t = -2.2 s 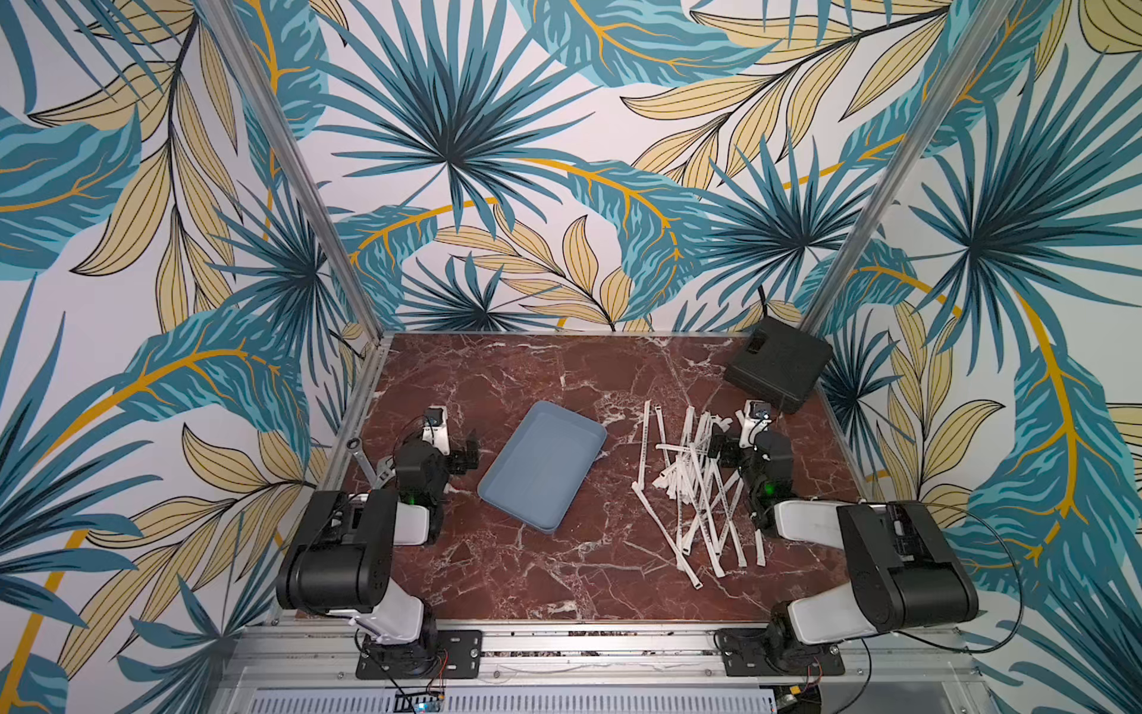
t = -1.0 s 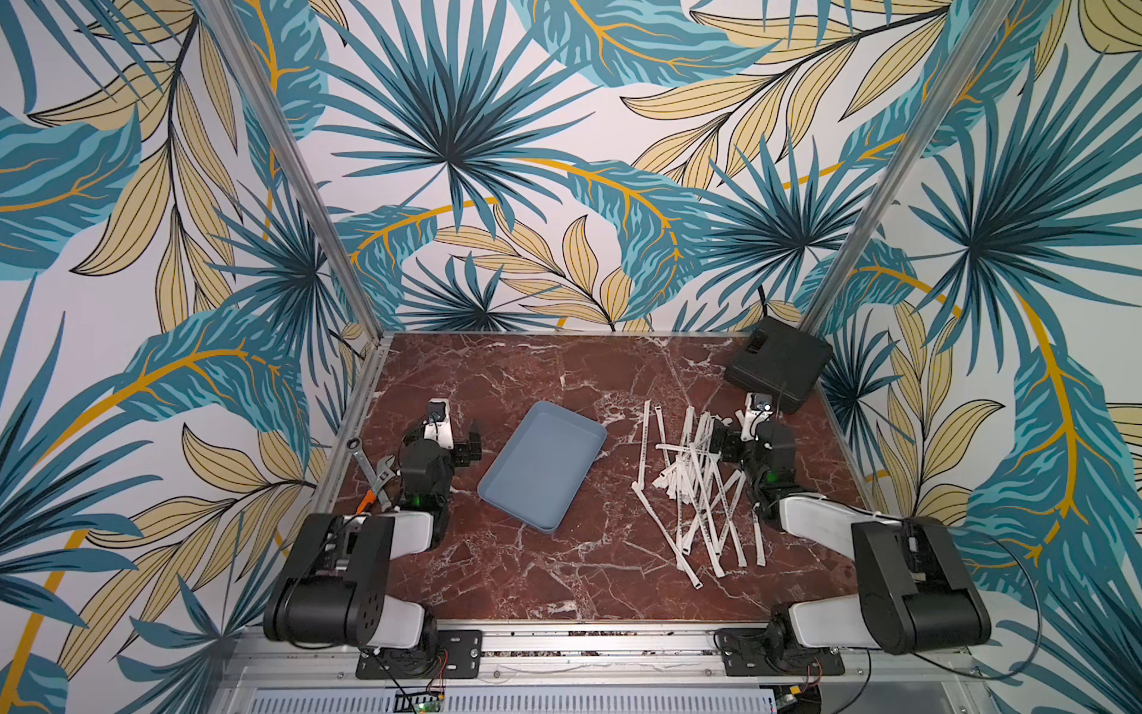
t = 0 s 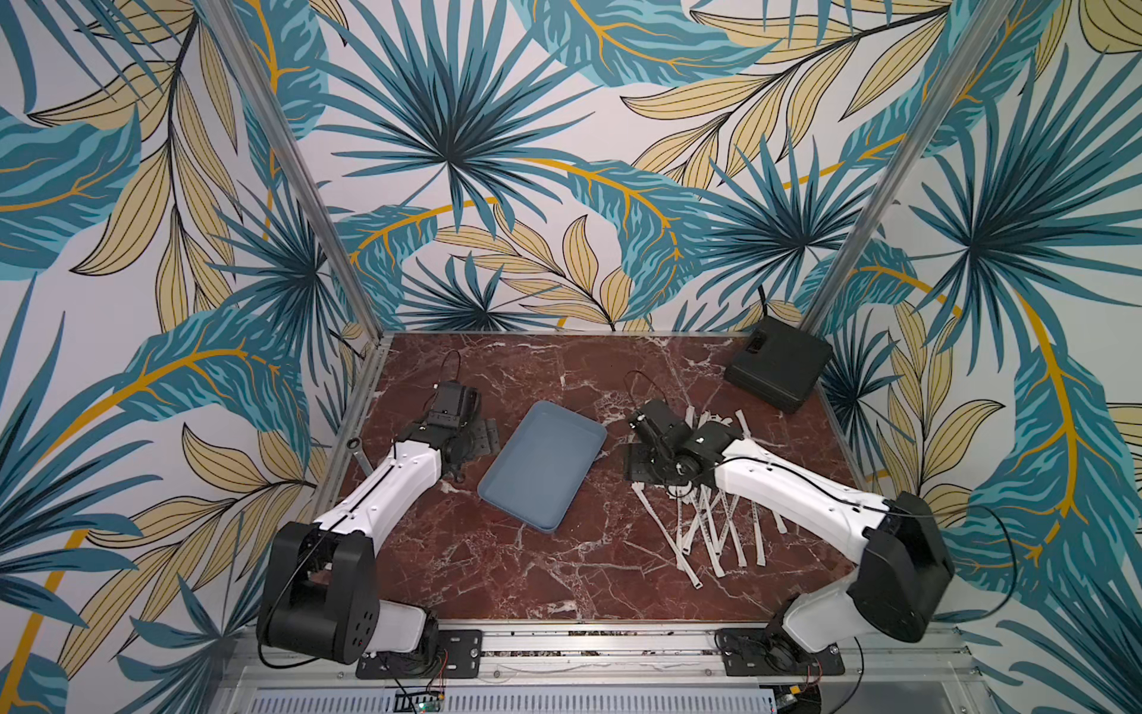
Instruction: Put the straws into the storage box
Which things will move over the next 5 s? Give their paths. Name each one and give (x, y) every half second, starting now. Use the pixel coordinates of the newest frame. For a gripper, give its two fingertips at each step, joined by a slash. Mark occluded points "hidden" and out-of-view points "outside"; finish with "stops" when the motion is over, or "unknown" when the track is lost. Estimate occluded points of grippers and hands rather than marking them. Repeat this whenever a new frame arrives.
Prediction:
blue storage box: (542, 464) (544, 470) (545, 477) (549, 483) (561, 490) stops
white wrapped straw: (667, 534) (667, 534) (667, 534) (667, 534) (667, 534) (659, 529) (635, 518) (582, 504) (528, 489) stops
left gripper: (494, 450)/(494, 427) (501, 452)/(500, 428) (507, 455)/(506, 429) (513, 459)/(511, 432) (517, 471)/(515, 443) (518, 475)/(515, 447) (516, 473)/(512, 444) (515, 473)/(511, 444) (514, 473)/(510, 444) (525, 466)/(523, 443) (544, 475)/(544, 444)
right gripper: (630, 478)/(630, 452) (611, 476)/(611, 451) (593, 475)/(592, 450) (586, 479)/(584, 456) (628, 510)/(623, 490) (643, 518)/(638, 499) (627, 506)/(624, 489) (578, 495)/(577, 482) (528, 484)/(530, 475) (628, 428)/(630, 409) (642, 419)/(642, 403)

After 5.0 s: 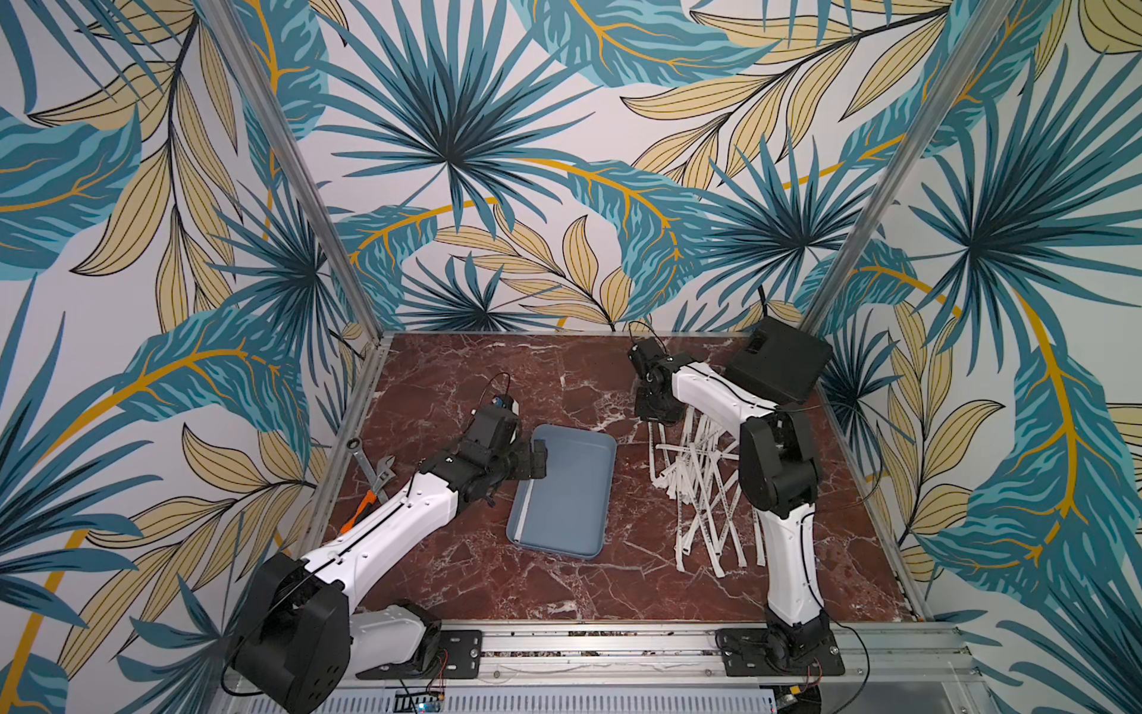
white wrapped straw: (649, 437) (649, 437) (617, 436) (535, 491) stops
white wrapped straw: (680, 514) (680, 514) (680, 514) (680, 514) (680, 514) (680, 514) (680, 514) (677, 512) (628, 500) (550, 484) (539, 487)
left gripper: (544, 475)/(544, 444) (544, 475)/(544, 444) (516, 461)/(510, 432) (516, 466)/(512, 436) (517, 466)/(514, 436) (534, 477)/(532, 445) (561, 493)/(564, 458) (571, 497)/(573, 461) (551, 486)/(552, 453) (521, 471)/(519, 443) (519, 475)/(516, 444)
right gripper: (642, 419)/(642, 403) (639, 423)/(639, 414) (610, 419)/(612, 411) (535, 480)/(539, 471) (535, 480)/(539, 469) (581, 479)/(587, 462) (638, 498)/(640, 480) (656, 513)/(656, 499) (613, 503)/(614, 493) (541, 486)/(542, 477) (530, 491)/(532, 482)

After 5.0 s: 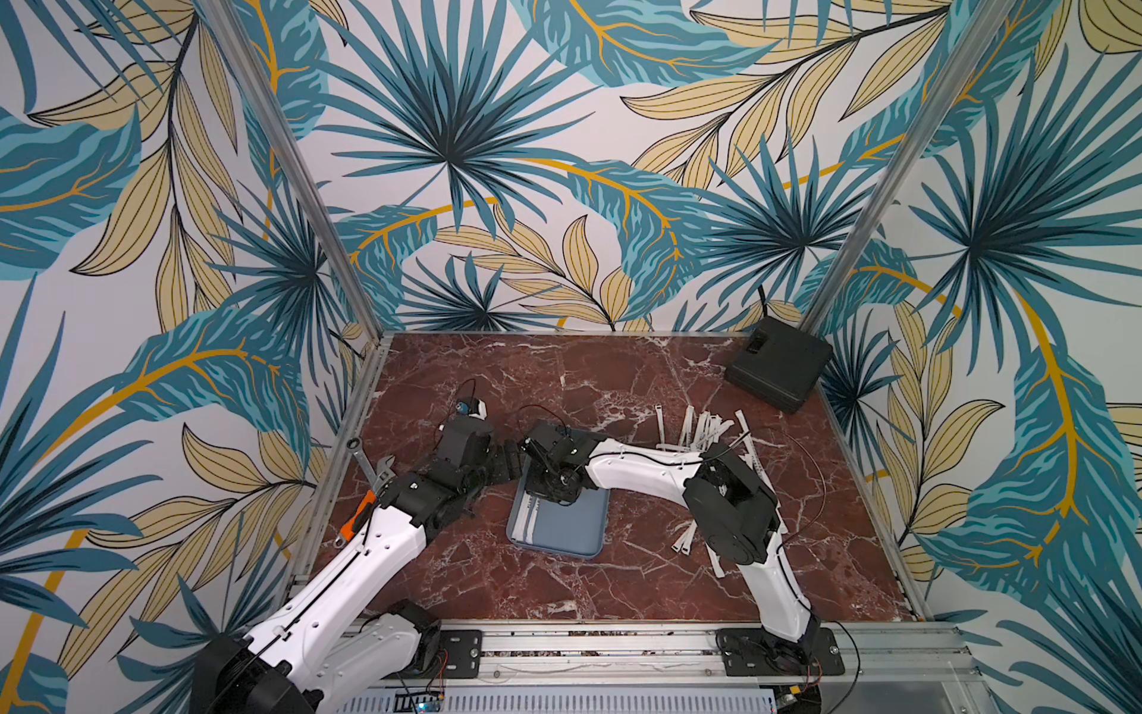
white wrapped straw: (705, 521) (705, 521) (705, 521) (705, 521) (705, 521) (694, 506) (683, 497) (679, 498) (679, 498) (653, 496) (592, 491)
white wrapped straw: (707, 500) (707, 500) (707, 500) (707, 500) (707, 500) (683, 494) (650, 490) (639, 489) stops
white wrapped straw: (728, 512) (728, 512) (728, 512) (728, 512) (728, 512) (693, 512) (654, 509) (644, 507) stops
left gripper: (519, 475)/(516, 444) (521, 477)/(517, 444) (536, 483)/(534, 451) (556, 491)/(556, 457) (578, 500)/(581, 465) (584, 499)/(587, 462) (569, 490)/(571, 452) (560, 487)/(561, 450) (559, 489)/(560, 453) (550, 489)/(549, 455) (529, 485)/(527, 454)
right gripper: (530, 491)/(532, 482) (534, 493)/(535, 478) (566, 489)/(566, 470) (595, 487)/(593, 467) (650, 504)/(649, 487) (659, 505)/(657, 491) (648, 495)/(647, 479) (651, 493)/(648, 477) (656, 496)/(652, 483) (635, 496)/(632, 486) (577, 492)/(575, 482)

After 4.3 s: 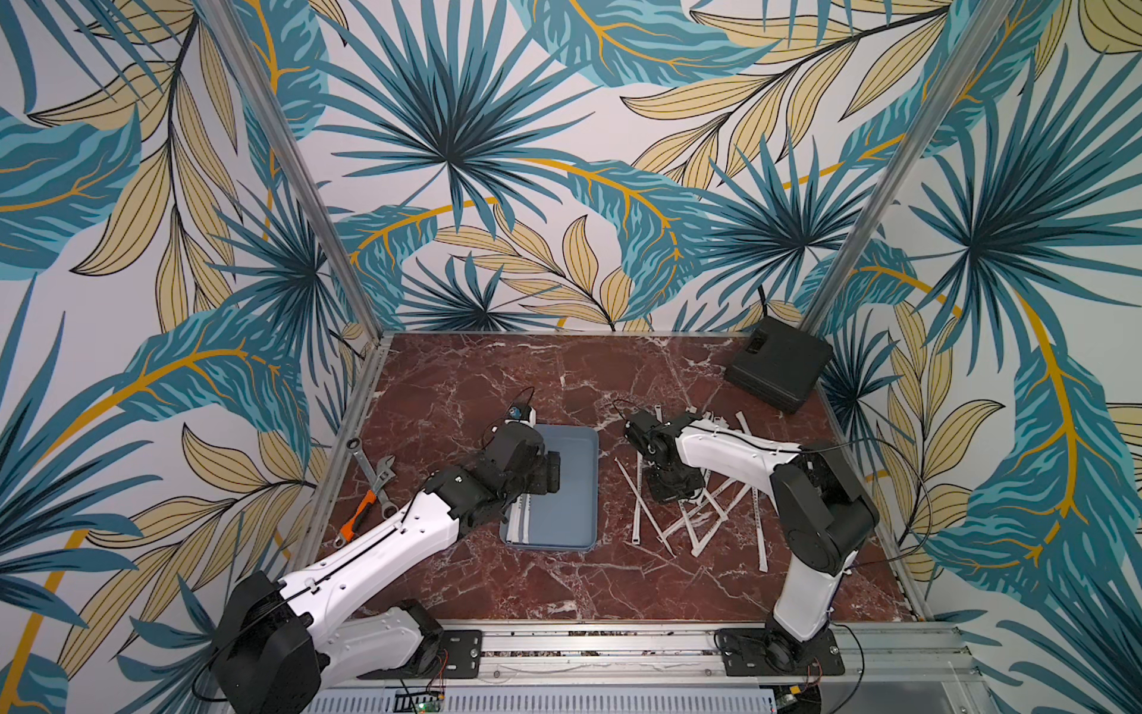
white wrapped straw: (678, 498) (616, 493) (555, 488) (536, 489) stops
white wrapped straw: (639, 489) (639, 489) (639, 489) (639, 489) (639, 489) (641, 489) (642, 491) (642, 491) (618, 488) (578, 484) (547, 484)
left gripper: (559, 491)/(559, 455) (537, 487)/(536, 454) (516, 483)/(513, 454) (512, 482)/(509, 453) (516, 482)/(512, 450) (580, 514)/(583, 478) (576, 509)/(580, 473) (564, 500)/(567, 463) (546, 493)/(547, 457) (525, 487)/(523, 454) (514, 487)/(510, 455)
right gripper: (658, 498)/(655, 487) (600, 494)/(598, 483) (542, 490)/(541, 479) (524, 489)/(524, 476) (575, 482)/(575, 461) (626, 498)/(625, 480) (603, 494)/(601, 478) (621, 491)/(620, 478) (605, 487)/(605, 477) (567, 484)/(567, 474) (538, 485)/(539, 476)

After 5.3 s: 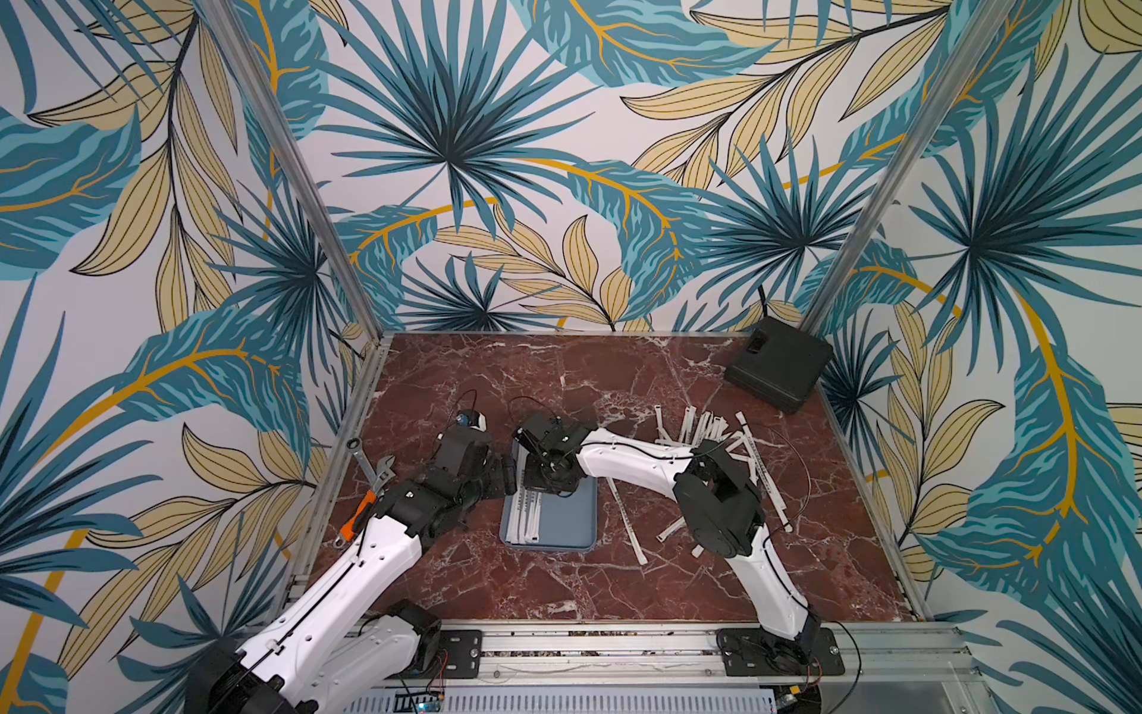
white wrapped straw: (623, 511) (623, 511) (626, 508) (629, 506) (597, 499) (557, 492) (541, 489) stops
white wrapped straw: (692, 468) (692, 468) (692, 468) (692, 468) (692, 468) (692, 468) (692, 468) (692, 468) (690, 474) (656, 490) (628, 498)
pile of white wrapped straws: (710, 475) (710, 475) (710, 475) (710, 475) (710, 475) (710, 475) (710, 475) (710, 475) (710, 475) (697, 478) (688, 480)
left gripper: (516, 491)/(512, 459) (517, 491)/(514, 459) (530, 492)/(528, 459) (543, 494)/(543, 459) (541, 492)/(540, 458) (534, 490)/(533, 457) (551, 497)/(552, 463) (583, 509)/(588, 474) (597, 513)/(604, 477) (593, 506)/(600, 470) (578, 501)/(583, 464)
right gripper: (530, 487)/(532, 477) (539, 489)/(539, 473) (575, 496)/(574, 482) (610, 502)/(609, 491) (587, 499)/(586, 488) (549, 493)/(548, 482) (573, 482)/(575, 469) (639, 468)/(643, 452) (668, 464)/(671, 450) (639, 478)/(640, 465) (625, 481)/(625, 466)

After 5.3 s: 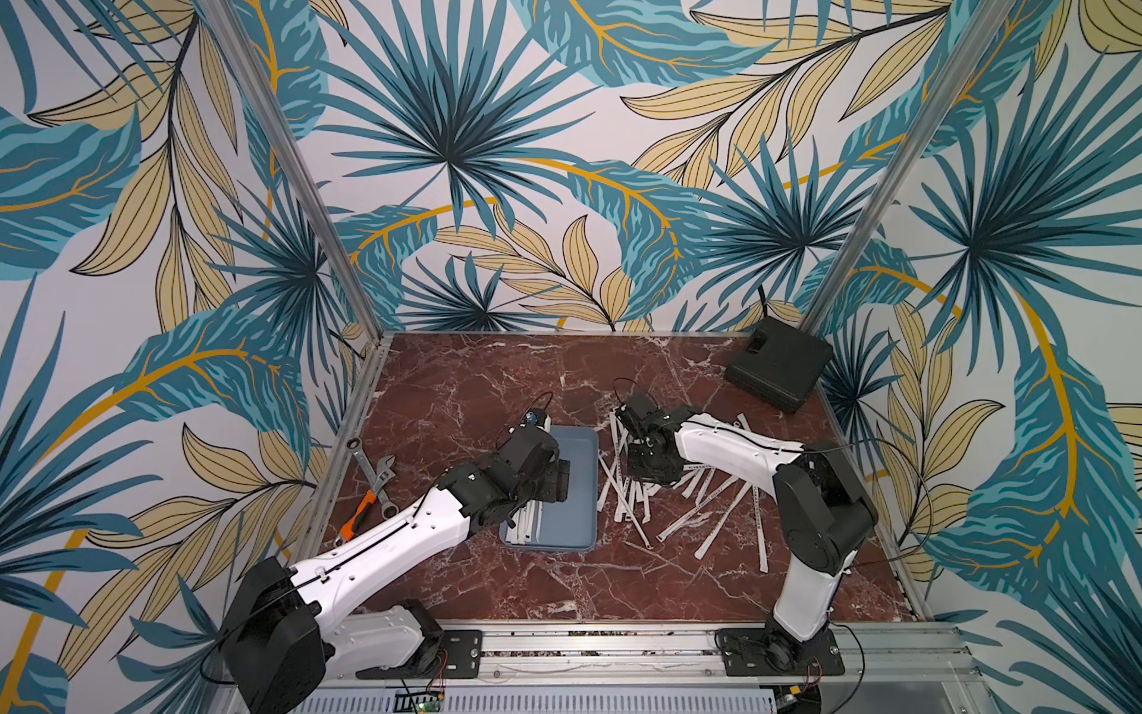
white wrapped straw: (623, 498) (623, 498) (623, 498) (625, 503) (620, 495) (608, 487) (551, 487) stops
left gripper: (566, 500)/(569, 462) (566, 500)/(569, 462) (564, 498)/(567, 461) (564, 498)/(566, 462) (559, 498)/(562, 461) (553, 498)/(556, 461) (537, 496)/(537, 461) (537, 496)/(537, 461) (537, 496)/(537, 461) (573, 514)/(576, 478) (573, 514)/(576, 477)
right gripper: (632, 477)/(632, 459) (633, 477)/(633, 464) (614, 489)/(612, 473) (612, 498)/(610, 487) (609, 489)/(608, 479) (599, 483)/(599, 472) (544, 489)/(544, 478) (541, 486)/(541, 475) (559, 477)/(560, 457) (605, 469)/(607, 452) (610, 471)/(612, 459)

